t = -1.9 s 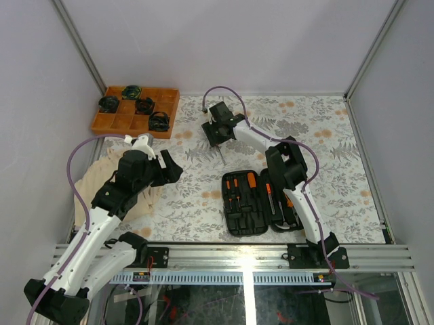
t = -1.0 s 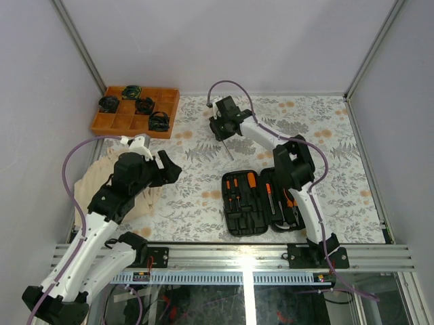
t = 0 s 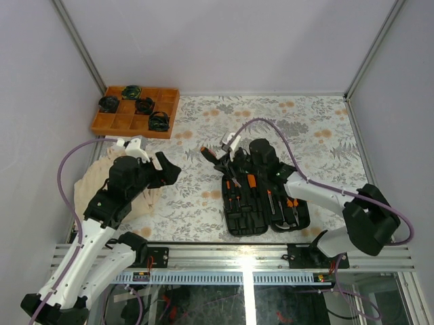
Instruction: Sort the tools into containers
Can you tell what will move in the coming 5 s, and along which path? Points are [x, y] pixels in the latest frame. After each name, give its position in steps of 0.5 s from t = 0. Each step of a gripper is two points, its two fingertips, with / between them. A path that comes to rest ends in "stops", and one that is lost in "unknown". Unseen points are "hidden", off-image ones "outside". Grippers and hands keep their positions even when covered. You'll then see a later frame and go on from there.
black and orange screwdriver: [218, 165] [225, 178] [228, 185] [228, 180] [229, 180] [229, 181] [226, 180] [221, 176] [209, 169] [203, 167] [202, 164]
robot's left gripper: [160, 170]/[179, 168] [169, 174]/[187, 173] [182, 176]/[197, 178] [199, 186]/[212, 190] [207, 190]/[220, 195] [211, 190]/[224, 195] [218, 191]/[222, 193] [213, 186]/[218, 188] [198, 180]/[203, 181] [195, 180]/[200, 181] [192, 177]/[197, 178]
robot's right gripper: [215, 166]/[217, 161] [223, 187]/[223, 182] [228, 189]/[227, 184] [227, 182]/[224, 178] [227, 181]/[224, 176] [226, 185]/[223, 181] [226, 186]/[223, 181] [226, 187]/[219, 170] [226, 192]/[227, 170] [221, 184]/[232, 173] [223, 173]/[240, 167]

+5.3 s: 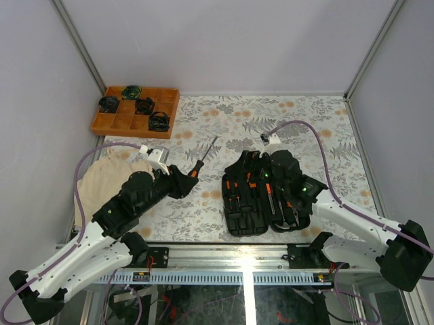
black and orange screwdriver: [201, 162] [203, 159] [207, 158] [207, 158] [207, 158] [227, 162] [249, 174] [256, 190] [254, 201] [250, 207] [249, 209]
robot's left gripper: [192, 177]/[197, 178] [195, 174]/[200, 175] [199, 174]/[204, 176] [200, 175]/[204, 177] [201, 177]/[205, 179] [201, 180]/[210, 183] [199, 183]/[210, 186] [198, 181]/[211, 183] stops
robot's right gripper: [226, 169]/[243, 166] [224, 156]/[235, 159] [205, 160]/[213, 163] [202, 162]/[206, 165] [201, 163]/[203, 164] [223, 164]/[225, 164] [247, 172]/[250, 172] [255, 189]/[258, 189] [253, 204]/[257, 204] [248, 209]/[251, 209] [247, 212]/[251, 212]

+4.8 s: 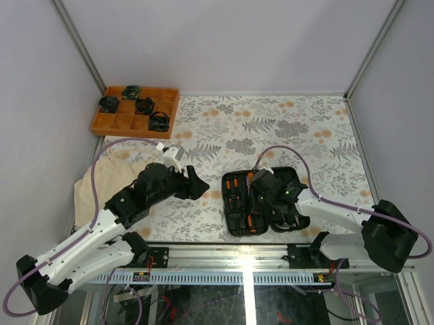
black and orange screwdriver: [250, 209] [249, 210] [248, 210] [248, 211] [248, 211] [245, 211] [232, 213] [227, 211] stops
open black tool case: [265, 202] [265, 202] [265, 202] [265, 202] [265, 202] [262, 202] [251, 205] stops
robot's left gripper: [195, 182]/[209, 185] [195, 182]/[209, 185] [196, 182]/[209, 185] [198, 188]/[210, 189] [201, 194]/[213, 194] [202, 196]/[213, 196] [200, 191]/[212, 191] [193, 191]/[206, 190] [193, 201]/[204, 199] [196, 210]/[207, 209] [203, 219]/[210, 219]
robot's right gripper: [248, 210]/[251, 210] [247, 213]/[251, 212] [246, 214]/[255, 214] [248, 206]/[252, 206] [249, 210]/[251, 210] [247, 211]/[250, 211] [229, 215]/[234, 215] [220, 203]/[229, 204] [249, 190]/[260, 190] [263, 190]/[274, 191] [261, 191]/[272, 192]

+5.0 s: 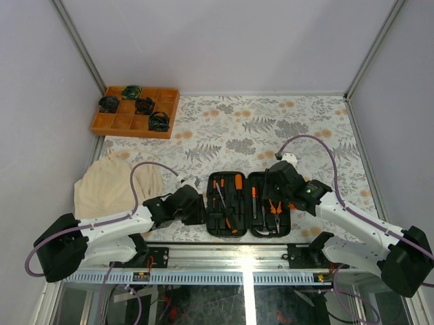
black and orange screwdriver: [226, 211] [222, 207] [216, 200] [210, 193] [210, 193] [210, 194] [210, 195] stops
open black tool case: [248, 204] [244, 203] [237, 201] [230, 198] stops
robot's left gripper: [204, 219]/[209, 219] [200, 209]/[203, 209] [187, 195]/[191, 194] [189, 182]/[200, 181] [205, 194]/[215, 196] [206, 196]/[213, 198] [211, 197]/[214, 199] [208, 197]/[212, 199] [205, 198]/[211, 200] [208, 199]/[210, 200] [209, 200]/[211, 200]

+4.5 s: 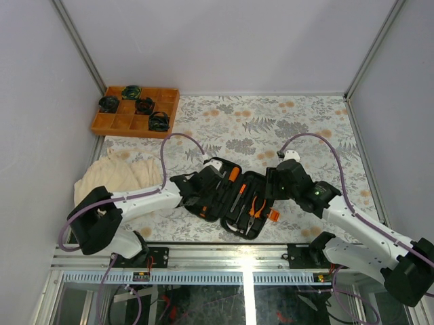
black and orange screwdriver: [212, 196] [213, 197] [213, 198] [216, 200] [216, 201] [217, 201] [217, 202] stops
open black tool case: [230, 198] [231, 199] [232, 199] [235, 201] [235, 201] stops
robot's left gripper: [208, 199]/[210, 200] [209, 200]/[211, 200] [211, 203]/[212, 203] [213, 205]/[215, 205] [214, 206]/[215, 206] [214, 207]/[215, 207] [214, 207]/[216, 208] [214, 210]/[220, 211] stops
robot's right gripper: [263, 189]/[275, 189] [256, 185]/[270, 186] [254, 184]/[268, 186] [246, 178]/[258, 181] [238, 171]/[250, 174] [234, 170]/[244, 173] [228, 173]/[232, 174] [229, 174]/[234, 175] stops

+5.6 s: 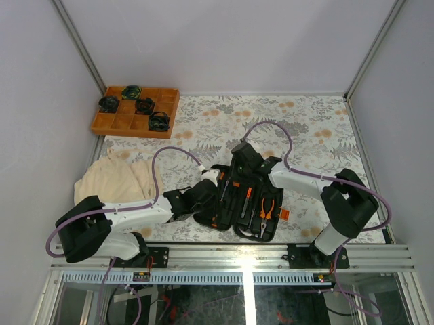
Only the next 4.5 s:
black and orange screwdriver: [220, 204] [220, 204] [220, 204] [220, 204] [220, 204] [220, 204] [217, 203] [215, 202] [229, 207] [243, 213]
open black tool case: [239, 203] [239, 203] [239, 203] [239, 203] [238, 203] [237, 201] [235, 199] [233, 196] [247, 201] [261, 207]
robot's left gripper: [218, 210]/[221, 210] [218, 210]/[221, 210] [218, 210]/[221, 210] [218, 210]/[221, 210] [218, 209]/[221, 210] [218, 209]/[221, 210] [216, 208]/[219, 209] [215, 208]/[217, 208] [231, 213]/[233, 214] [245, 217]/[247, 218]
robot's right gripper: [227, 178]/[232, 179] [227, 181]/[230, 181] [227, 182]/[229, 182] [227, 182]/[228, 182] [227, 182]/[228, 183] [227, 184]/[228, 184] [222, 184]/[222, 184] [218, 183]/[219, 183] [237, 186]/[238, 186] [251, 190]/[252, 190]

